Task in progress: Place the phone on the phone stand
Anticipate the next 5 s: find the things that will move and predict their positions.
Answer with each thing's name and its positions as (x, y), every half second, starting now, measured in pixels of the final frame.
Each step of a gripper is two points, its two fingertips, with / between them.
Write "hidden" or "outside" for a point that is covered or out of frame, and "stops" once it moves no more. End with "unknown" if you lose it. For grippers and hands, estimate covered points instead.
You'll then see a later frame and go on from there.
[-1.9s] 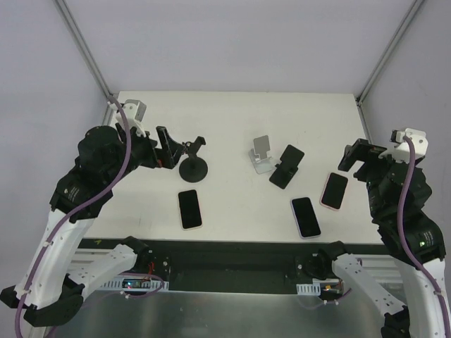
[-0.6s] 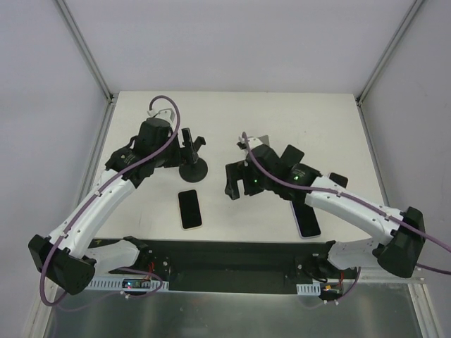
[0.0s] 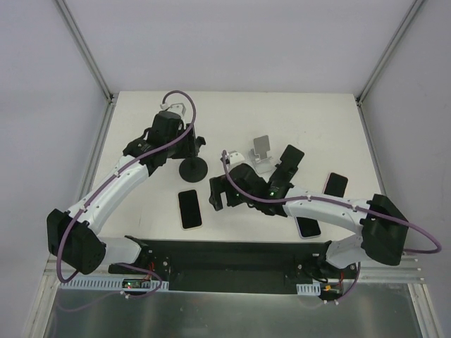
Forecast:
black phone with cream case: (190, 209) (190, 209) hidden hidden hidden (221, 195) (221, 195) (221, 195) (221, 195) (221, 196) (225, 208)
robot's left gripper: (185, 149)/(198, 148) (173, 150)/(190, 148) (144, 150)/(170, 145) (132, 170)/(159, 163) (135, 172)/(161, 165) (156, 181)/(178, 176) (160, 182)/(182, 177) (160, 182)/(182, 177) (161, 182)/(182, 177) (162, 183)/(184, 178) (179, 201)/(194, 194)
robot's right gripper: (210, 200)/(231, 192) (186, 216)/(206, 204) (180, 225)/(199, 210) (184, 222)/(205, 210) (192, 216)/(201, 212) (219, 215)/(219, 215) (218, 200)/(240, 189) (216, 205)/(235, 192) (213, 208)/(232, 195) (216, 206)/(231, 199) (222, 220)/(238, 213)

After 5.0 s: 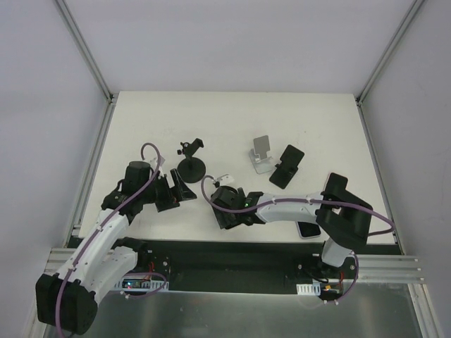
black phone with cream case: (225, 209) (227, 212) (226, 212) (226, 215) (225, 215) (225, 215) (226, 216) (229, 215) (226, 214) (222, 212) (207, 200)
robot's left gripper: (181, 202)/(196, 195) (198, 206)/(211, 198) (203, 205)/(215, 197) (197, 208)/(209, 197) (168, 199)/(182, 187) (160, 199)/(175, 187) (162, 202)/(178, 189) (184, 209)/(199, 198) (205, 203)/(216, 198) (218, 203)/(220, 202) (207, 198)/(208, 198)
robot's right gripper: (222, 220)/(238, 213) (223, 220)/(238, 212) (223, 218)/(238, 210) (217, 215)/(237, 205) (212, 218)/(234, 207) (215, 222)/(236, 210) (216, 216)/(230, 209) (220, 215)/(235, 206) (217, 216)/(229, 205) (215, 216)/(227, 204) (216, 215)/(232, 198)

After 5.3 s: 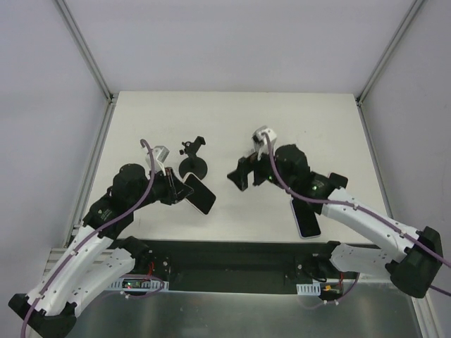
black phone with cream case: (199, 194) (185, 188) (176, 188) (174, 188) (176, 185) (179, 183) (185, 172) (180, 175) (179, 180) (181, 184) (191, 180)
black round-base phone stand: (193, 161) (193, 161) (193, 161) (193, 162) (192, 162) (190, 163) (197, 168) stops
robot's left gripper: (192, 189)/(193, 189) (173, 182)/(175, 183) (166, 185)/(168, 186) (165, 185)/(167, 186) (165, 185)/(167, 186) (170, 181)/(172, 181) (177, 164)/(179, 164) (170, 170)/(171, 171) (171, 178)/(172, 178) (172, 181)/(174, 181) (174, 181)/(176, 182)
robot's right gripper: (228, 176)/(246, 163) (210, 139)/(215, 130) (204, 141)/(206, 137) (201, 141)/(202, 138) (200, 142)/(201, 140) (197, 142)/(198, 141) (208, 150)/(209, 148) (202, 157)/(215, 148) (205, 162)/(210, 153) (201, 158)/(205, 150) (201, 155)/(202, 152)

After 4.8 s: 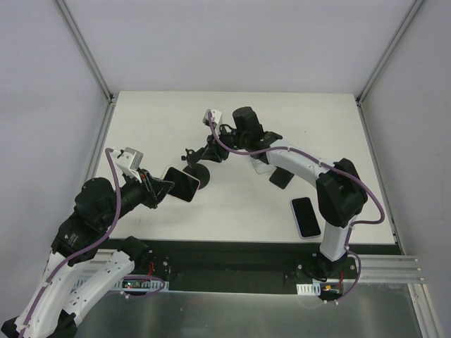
black phone with cream case: (181, 184) (205, 174) (218, 160) (218, 157) (215, 159) (212, 161) (211, 162) (208, 166) (204, 172) (200, 178) (208, 170)
black round-base phone stand: (195, 170) (194, 172) (195, 176) (196, 177) (196, 177) (196, 178) (195, 180) (195, 180) (197, 177) (199, 174) (199, 174)
robot's left gripper: (172, 181)/(174, 181) (192, 171)/(193, 172) (219, 151)/(220, 153) (215, 149)/(216, 151) (212, 150)/(213, 152) (208, 153)/(209, 155) (204, 155)/(205, 156) (205, 158)/(205, 159) (192, 170)/(193, 172) (193, 176)/(194, 177) (201, 165)/(202, 167)
robot's right gripper: (201, 157)/(203, 151) (202, 154)/(202, 153) (205, 157)/(205, 156) (206, 158)/(206, 158) (207, 158)/(207, 158) (205, 158)/(205, 158) (203, 161)/(203, 161) (206, 159)/(206, 158) (209, 153)/(209, 152) (218, 168)/(226, 149) (220, 189)/(216, 168)

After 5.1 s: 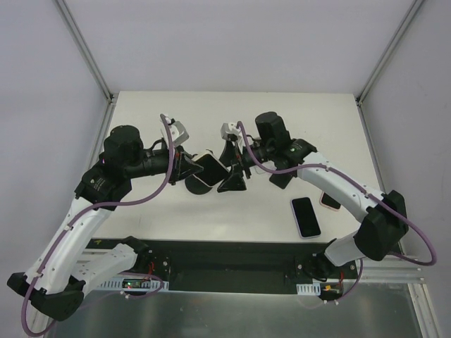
black phone with cream case: (210, 168) (212, 168) (212, 170) (210, 163) (210, 161) (210, 158) (198, 163) (178, 170) (172, 173) (182, 172) (197, 168)
robot's left gripper: (203, 164)/(204, 166) (206, 164)/(207, 166) (206, 165)/(207, 167) (208, 153)/(210, 158) (210, 146)/(214, 156) (215, 145)/(215, 146) (189, 146)/(190, 147) (173, 155)/(174, 156) (175, 159)/(176, 159) (177, 160)/(179, 162) (184, 160)/(186, 161)
robot's right gripper: (218, 189)/(215, 170) (219, 181)/(220, 159) (221, 177)/(221, 156) (211, 175)/(211, 173) (207, 172)/(207, 170) (207, 169)/(207, 167) (211, 158)/(219, 141) (213, 152)/(217, 145) (209, 158)/(211, 150) (207, 159)/(209, 154) (207, 156)/(207, 156)

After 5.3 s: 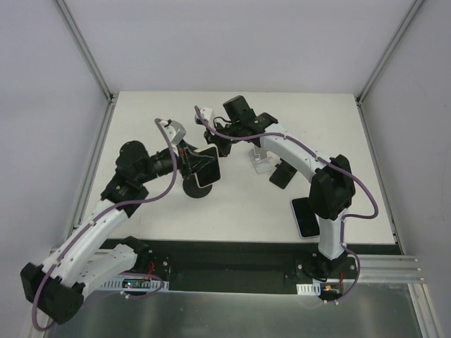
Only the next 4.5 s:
black phone with cream case: (206, 166) (224, 157) (221, 159) (213, 163) (205, 164) (206, 154) (196, 152) (203, 164) (206, 172) (206, 167)
black round-base phone stand: (197, 177) (197, 179) (198, 179) (197, 181) (198, 178) (203, 172) (191, 168) (194, 169) (197, 168) (200, 175)
robot's left gripper: (212, 154)/(213, 156) (231, 148)/(231, 150) (227, 149)/(227, 151) (218, 153)/(219, 154) (199, 155)/(201, 156) (200, 141)/(202, 141) (191, 142)/(193, 143) (205, 157)/(206, 159) (219, 164)/(219, 166) (188, 157)/(205, 172)
robot's right gripper: (207, 156)/(207, 156) (208, 158)/(209, 157) (210, 158)/(210, 158) (208, 159)/(208, 159) (211, 160)/(211, 159) (215, 159)/(216, 159) (220, 149)/(239, 143) (210, 181)/(216, 163) (210, 180)/(214, 167) (208, 172)/(208, 168)

